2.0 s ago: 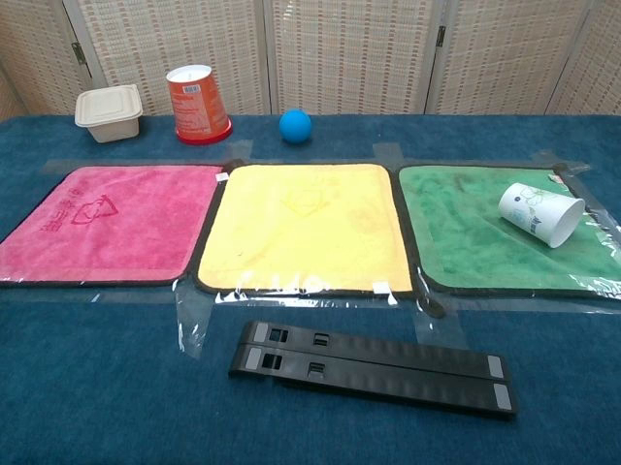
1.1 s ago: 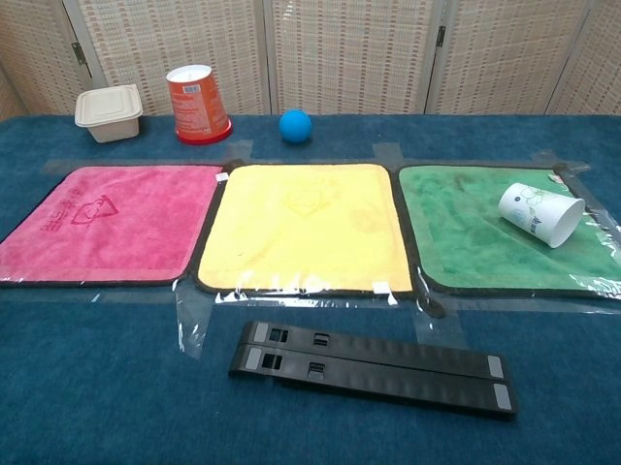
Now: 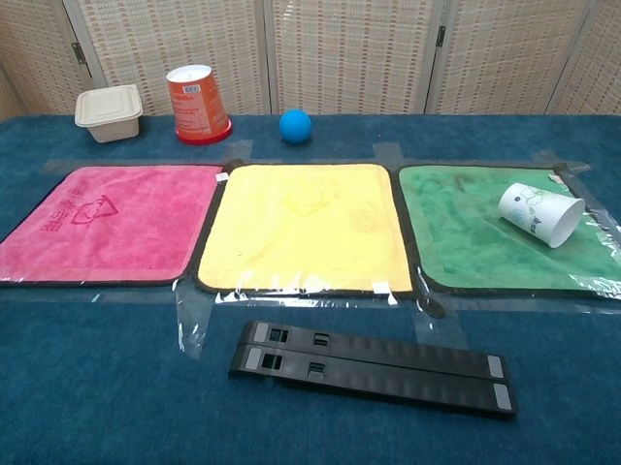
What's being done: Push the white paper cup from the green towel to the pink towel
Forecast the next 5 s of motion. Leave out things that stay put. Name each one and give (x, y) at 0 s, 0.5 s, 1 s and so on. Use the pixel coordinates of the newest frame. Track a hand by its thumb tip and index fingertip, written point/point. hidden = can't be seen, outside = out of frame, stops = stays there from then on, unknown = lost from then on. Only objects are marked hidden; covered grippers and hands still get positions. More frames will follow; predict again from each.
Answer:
white paper cup: (541, 214) (541, 214) (535, 216) (486, 231) (403, 226) (377, 224) (376, 224) (361, 221) (324, 206) stops
right robot hand: outside (616, 194)/(565, 127) (574, 205)/(517, 132) (499, 192)/(452, 108) (504, 208)/(444, 119) (504, 242)/(434, 158) (495, 268)/(426, 197) (464, 276)/(393, 209) (396, 247)/(332, 173) (438, 235)/(378, 171) (426, 240)/(368, 179)

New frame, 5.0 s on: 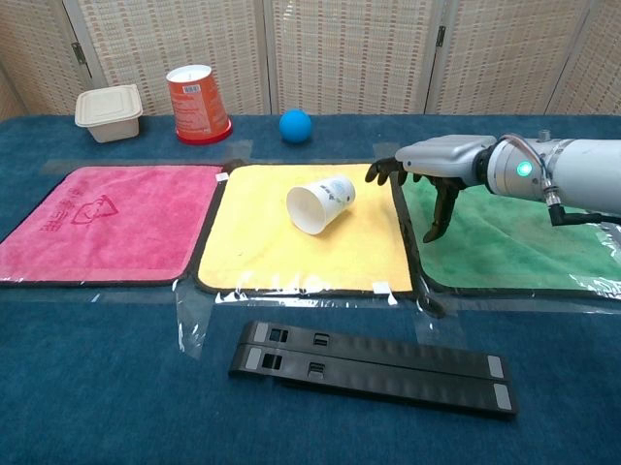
white paper cup: (320, 203) (293, 204) (278, 205) (286, 208) (286, 208) (286, 208) (286, 208) (286, 208) (283, 209) (267, 210) (224, 210)
left robot hand: outside outside outside outside (103, 126)/(180, 103) (224, 177)/(289, 166) (282, 180)/(335, 176) (310, 186)/(350, 188) (309, 195)/(337, 203) (291, 195)/(304, 209) (234, 176)/(247, 192)
right robot hand: (425, 240)/(367, 179) (379, 246)/(324, 183) (357, 237)/(302, 175) (468, 148)/(400, 72) outside outside outside outside outside outside outside

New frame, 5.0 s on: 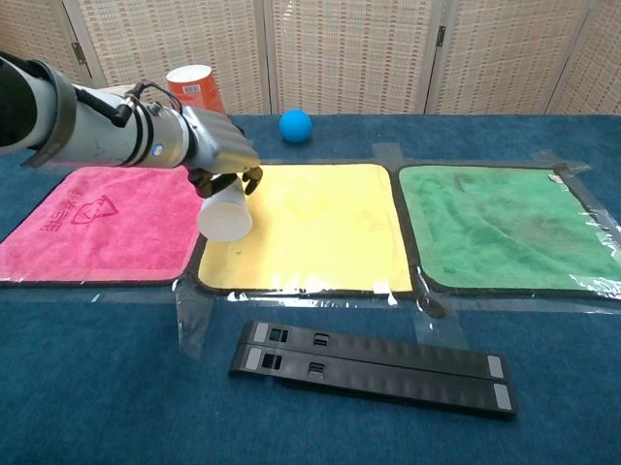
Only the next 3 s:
white paper cup: (224, 210) (175, 214) (170, 214) (148, 212) (135, 211) stops
left robot hand: (234, 176)/(247, 192) (179, 147)/(197, 163) (190, 183)/(219, 194) (159, 203)/(174, 215) (144, 190)/(165, 202) (113, 136)/(152, 129) (0, 116)/(18, 85)

